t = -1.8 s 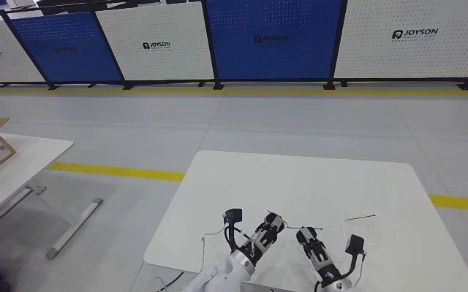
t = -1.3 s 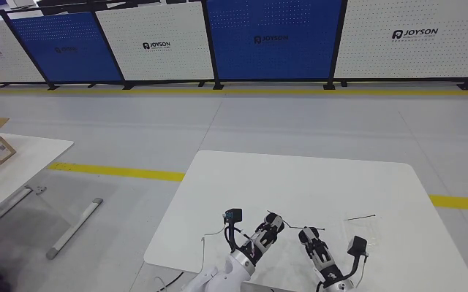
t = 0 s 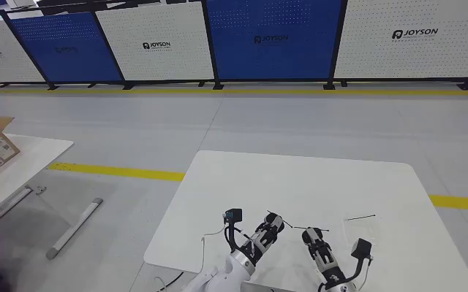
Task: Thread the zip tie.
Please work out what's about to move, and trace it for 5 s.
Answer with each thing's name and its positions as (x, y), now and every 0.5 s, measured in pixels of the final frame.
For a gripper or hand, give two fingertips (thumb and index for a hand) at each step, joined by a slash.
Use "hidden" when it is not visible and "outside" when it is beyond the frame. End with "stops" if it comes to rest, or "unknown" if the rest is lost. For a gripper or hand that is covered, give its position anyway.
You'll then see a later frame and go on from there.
black zip tie: (311, 228) (310, 228) (310, 228) (309, 228) (304, 227) (302, 225) stops
hand on the right: (309, 228)/(312, 229) (309, 229)/(312, 229) (308, 229)/(311, 230) (308, 229)/(311, 230) (303, 227)/(306, 228) (300, 225)/(303, 226) stops
robot's right gripper: (307, 227)/(307, 227) (305, 227)/(305, 227) (307, 228)/(307, 228) (306, 228)/(306, 228) (301, 227)/(301, 227) (298, 223)/(298, 223) stops

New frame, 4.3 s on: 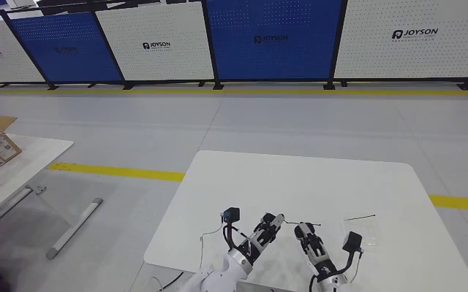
robot's left gripper: (277, 216)/(285, 214) (283, 218)/(286, 218) (285, 219)/(286, 219) (287, 221)/(287, 221) (284, 219)/(284, 219) (283, 218)/(283, 218) (284, 219)/(284, 219) (285, 221)/(285, 221) (286, 222)/(286, 222) (285, 221)/(285, 221) (277, 216)/(284, 215)

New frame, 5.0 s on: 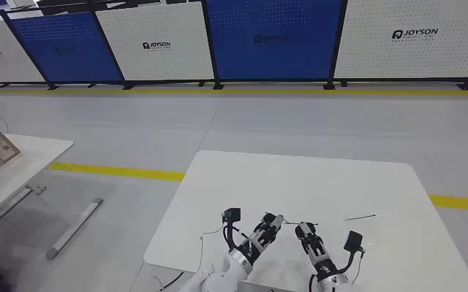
black zip tie: (276, 217) (274, 217) (273, 215) (271, 212) (269, 209) (269, 209) (269, 209) (271, 206) (275, 205) stops
black zip tie: (301, 223) (299, 224) (298, 222) (297, 218) (295, 214) (295, 214) (295, 214) (298, 210) (302, 207) stops
hand on the left: (282, 216)/(272, 217) (278, 217)/(273, 217) (276, 215)/(273, 215) (275, 212)/(271, 212) (273, 209)/(269, 209) (273, 209)/(269, 209) (273, 209)/(269, 209) (275, 206)/(271, 207) (277, 205)/(274, 205) stops
hand on the right: (302, 223)/(305, 225) (298, 223)/(300, 227) (295, 221)/(295, 233) (299, 219)/(297, 235) (303, 218)/(300, 238) (303, 218)/(300, 238) (304, 218)/(310, 234) (301, 220)/(320, 231) (294, 222)/(321, 230) (288, 221)/(318, 227) (285, 218)/(314, 223)
robot's left gripper: (277, 216)/(284, 215) (281, 216)/(281, 216) (275, 208)/(275, 208) (274, 207)/(274, 207) (274, 207)/(274, 207) (274, 207)/(274, 207) (274, 207)/(274, 207) (274, 205)/(274, 205) (283, 205)/(283, 205) stops
robot's right gripper: (300, 222)/(300, 222) (298, 222)/(298, 222) (298, 218)/(297, 233) (302, 218)/(299, 235) (302, 218)/(299, 235) (302, 218)/(299, 235) (304, 217)/(311, 230) (300, 220)/(318, 230) (295, 222)/(325, 228) (286, 222)/(321, 222) (283, 218)/(315, 220)

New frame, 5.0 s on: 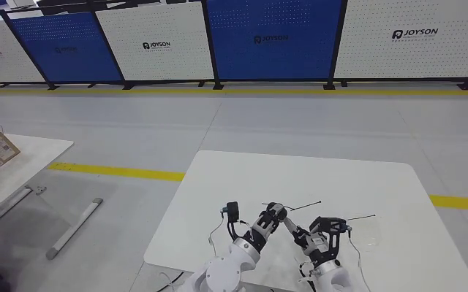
hand on the right: (285, 218)/(314, 223) (287, 218)/(303, 218) (290, 218)/(301, 217) (289, 220)/(299, 217) (291, 218)/(300, 216) stops
robot's right gripper: (283, 218)/(315, 220) (284, 217)/(302, 217) (287, 216)/(299, 215) (284, 216)/(297, 215) (287, 215)/(300, 214) (292, 214)/(297, 214) (293, 214)/(294, 214) (290, 215)/(292, 215) (289, 216)/(299, 215) (289, 215)/(299, 214) (293, 214)/(293, 214)

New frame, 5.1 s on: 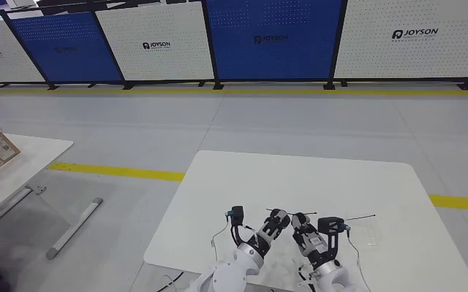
black zip tie: (281, 212) (281, 211) (281, 211) (281, 211) (281, 210) (282, 210) (279, 208) (277, 206) (273, 205) (272, 205) (267, 204)
black zip tie: (302, 214) (305, 214) (307, 214) (307, 214) (303, 213) (299, 212) (296, 211) (292, 211) (287, 212) (285, 215) (279, 215)
hand on the left: (283, 212)/(279, 212) (283, 211)/(279, 211) (284, 211)/(279, 211) (284, 211)/(279, 211) (284, 211)/(280, 211) (284, 210)/(280, 210) (282, 208)/(278, 209) (280, 206)/(277, 207) (277, 205)/(273, 206) (276, 205)/(272, 206) (270, 204)/(266, 205)
hand on the right: (294, 217)/(298, 215) (293, 217)/(300, 214) (291, 217)/(302, 214) (290, 217)/(302, 214) (290, 217)/(297, 214) (290, 218)/(293, 214) (289, 218)/(292, 215) (288, 218)/(291, 215) (285, 218)/(289, 215) (283, 218)/(287, 215) (295, 220)/(301, 219)
robot's left gripper: (285, 209)/(286, 209) (286, 207)/(286, 207) (285, 207)/(285, 207) (286, 209)/(286, 209) (286, 209)/(286, 209) (287, 207)/(287, 207) (286, 207)/(286, 207) (283, 203)/(283, 203) (279, 202)/(279, 202) stops
robot's right gripper: (293, 214)/(293, 214) (289, 215)/(290, 215) (286, 215)/(300, 214) (287, 214)/(300, 212) (293, 213)/(293, 213) (288, 213)/(288, 213) (287, 214)/(287, 214) (286, 215)/(286, 215) (283, 215)/(283, 215) (282, 216)/(282, 215) (277, 216)/(286, 214)

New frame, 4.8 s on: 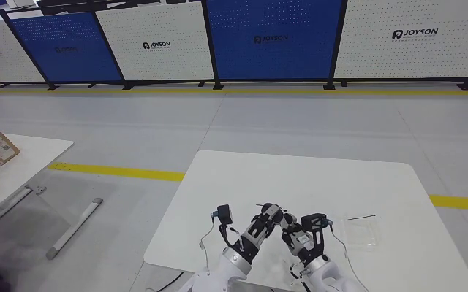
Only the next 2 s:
black zip tie: (271, 206) (260, 201) (248, 195) (239, 194) (238, 194)
black zip tie: (285, 217) (271, 211) (257, 206) (246, 204) (244, 205)
hand on the left: (276, 206)/(271, 207) (262, 201)/(259, 202) (249, 196)/(246, 197) (240, 194)/(238, 196) (238, 194)/(237, 196)
hand on the right: (282, 218)/(286, 215) (315, 224)/(325, 224) (347, 229)/(364, 233) (386, 222)/(398, 235) (407, 214)/(411, 233)
robot's left gripper: (278, 203)/(278, 203) (266, 195)/(266, 195) (249, 191)/(249, 191) (242, 191)/(242, 190) (240, 191)/(240, 191)
robot's right gripper: (280, 215)/(281, 215) (288, 219)/(316, 214) (353, 230)/(375, 231) (373, 224)/(388, 229) (410, 212)/(414, 234)

